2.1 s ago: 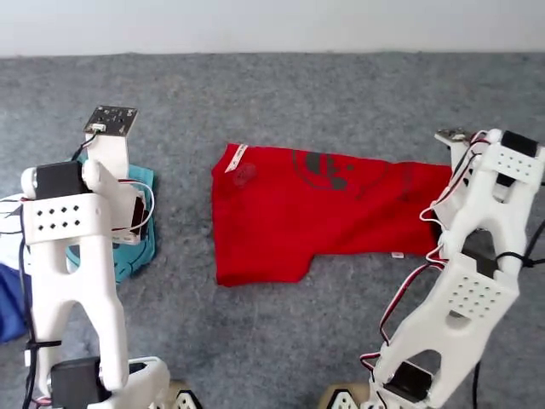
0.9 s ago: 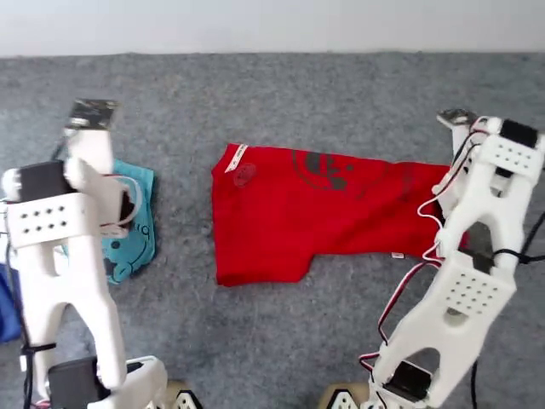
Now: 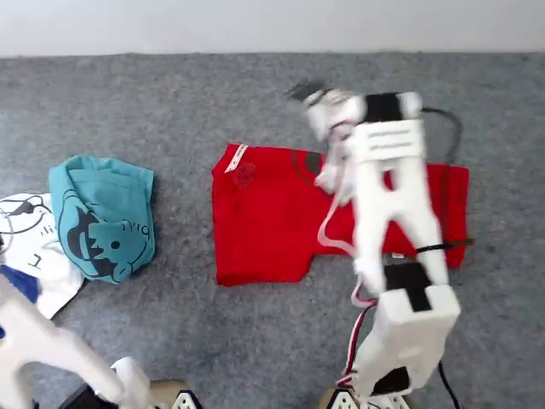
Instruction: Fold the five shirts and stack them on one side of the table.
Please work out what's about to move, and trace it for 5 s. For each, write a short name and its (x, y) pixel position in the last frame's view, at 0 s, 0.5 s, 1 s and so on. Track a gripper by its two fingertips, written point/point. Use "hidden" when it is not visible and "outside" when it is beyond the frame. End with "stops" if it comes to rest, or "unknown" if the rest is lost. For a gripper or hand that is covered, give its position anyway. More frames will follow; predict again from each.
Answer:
red shirt: (328, 211) (328, 211) (328, 211) (327, 212) (330, 212) (340, 206) (342, 205) stops
right gripper: (347, 191)/(356, 180) (288, 243)/(294, 226) (249, 279)/(254, 260) (246, 281)/(252, 268) (256, 252)/(260, 244) (275, 202)/(280, 195) (284, 179)/(289, 172) (291, 210)/(298, 191) (281, 212)/(290, 193) (267, 204)/(277, 189) (254, 197)/(264, 185)

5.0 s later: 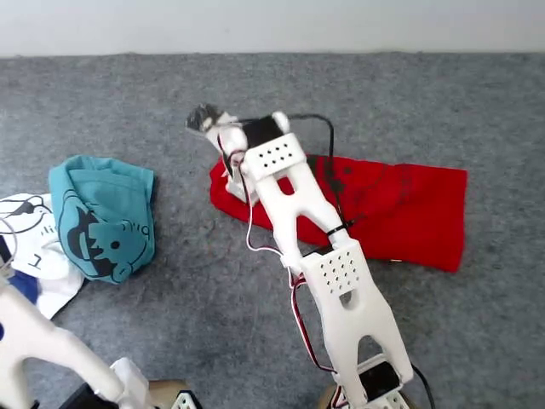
red shirt: (345, 205) (345, 205) (345, 205) (345, 205) (345, 205) (344, 207) (337, 205) (331, 202) (324, 200) (317, 198) (311, 196)
left gripper: (10, 268)/(2, 272) (10, 268)/(2, 272) (30, 261)/(19, 265) (42, 257)/(30, 262) (42, 257)/(30, 262) (42, 257)/(30, 262) (41, 257)/(29, 261) (41, 257)/(29, 261) (40, 254)/(28, 259) (37, 251)/(26, 256) (39, 247)/(27, 252)
right gripper: (254, 197)/(264, 185) (324, 186)/(335, 170) (392, 203)/(410, 187) (425, 211)/(448, 199) (437, 216)/(456, 210) (442, 214)/(450, 211) (405, 200)/(413, 196) (367, 187)/(375, 182) (343, 182)/(350, 175) (328, 183)/(336, 175) (300, 192)/(309, 183)

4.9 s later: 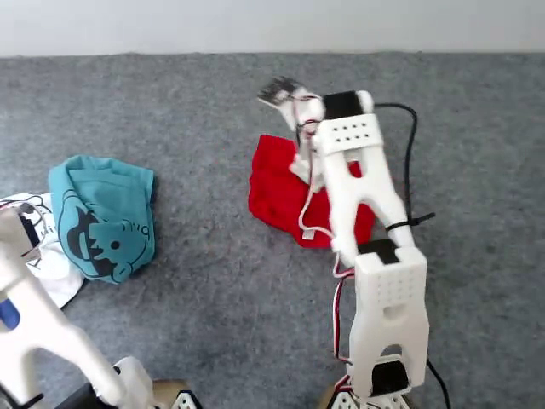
red shirt: (312, 196) (308, 197) (308, 197) (308, 197) (308, 198) (307, 199) (307, 201) (307, 203) (307, 204) (305, 202) (323, 216)
left gripper: (36, 248)/(24, 253) (48, 243)/(36, 247) (48, 243)/(36, 247) (48, 243)/(36, 247) (48, 243)/(36, 247) (48, 243)/(36, 247) (48, 243)/(36, 247) (48, 243)/(36, 247) (48, 243)/(36, 247) (55, 241)/(43, 246) (58, 243)/(46, 247)
right gripper: (315, 183)/(324, 175) (257, 222)/(267, 208) (301, 220)/(312, 202) (347, 219)/(361, 199) (350, 227)/(365, 207) (348, 235)/(364, 215) (339, 243)/(359, 227) (342, 238)/(362, 220) (349, 226)/(370, 211) (341, 231)/(354, 222) (361, 240)/(372, 232)

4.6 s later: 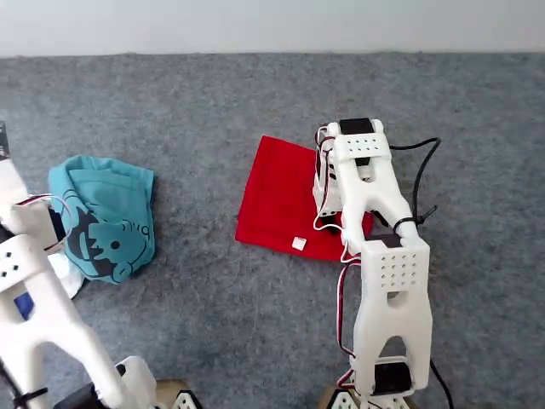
red shirt: (305, 202) (328, 219) (351, 236) (374, 211) (379, 206) (378, 207) (378, 207) (379, 206) (394, 211) (474, 231) (530, 230)
left gripper: (57, 241)/(45, 245) (58, 243)/(46, 247) (59, 245)/(47, 249) (70, 242)/(57, 245) (67, 246)/(55, 250) (60, 253)/(48, 256) (56, 256)/(44, 260) stops
right gripper: (338, 233)/(350, 226) (367, 241)/(378, 234) (396, 249)/(406, 242) (417, 203)/(427, 194) (402, 197)/(422, 188) (378, 202)/(409, 194) (361, 207)/(399, 201) (364, 208)/(394, 204) (394, 212)/(408, 208) (489, 232)/(499, 230) (536, 244)/(543, 242)

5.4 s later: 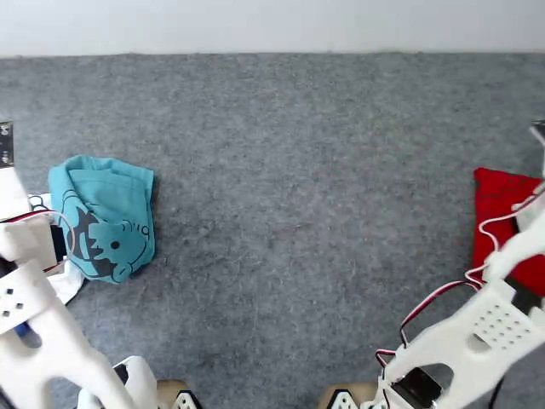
teal shirt: (104, 217) (104, 217) (104, 218) (122, 214) (223, 235) (244, 244) (244, 243) (244, 243) (245, 243) (247, 243) (246, 250)
left gripper: (56, 256)/(44, 260) (76, 258)/(54, 262) (108, 250)/(84, 252) (152, 233)/(143, 232) (261, 279)/(256, 271) (239, 242)/(224, 231) (222, 191)/(196, 188) (255, 180)/(229, 175) (258, 185)/(236, 176) (251, 180)/(243, 175) (244, 202)/(235, 197)
right gripper: (528, 238)/(541, 236) (514, 243)/(529, 240) (473, 268)/(496, 264) (463, 277)/(488, 278) (494, 301)/(516, 300) (495, 309)/(517, 308) (492, 307)/(515, 306) (485, 303)/(508, 303) stops

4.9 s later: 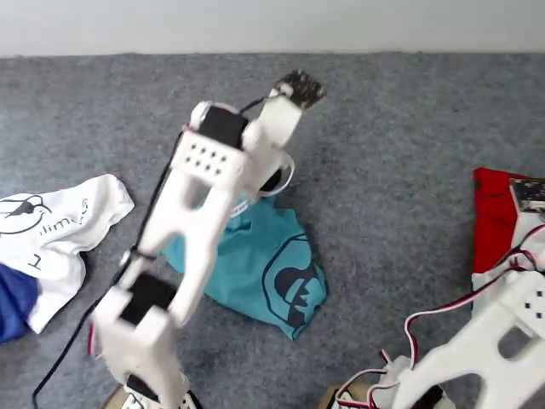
teal shirt: (248, 248) (241, 261) (238, 267) stops
left gripper: (258, 189)/(250, 184) (187, 251)/(178, 247) (181, 270)/(170, 264) (218, 260)/(204, 252) (248, 275)/(230, 261) (262, 301)/(244, 281) (260, 301)/(242, 279) (255, 290)/(237, 272) (249, 285)/(232, 268) (256, 291)/(238, 273) (261, 294)/(242, 277)
right gripper: (485, 303)/(508, 303) (466, 306)/(490, 303) (457, 307)/(481, 302) stops

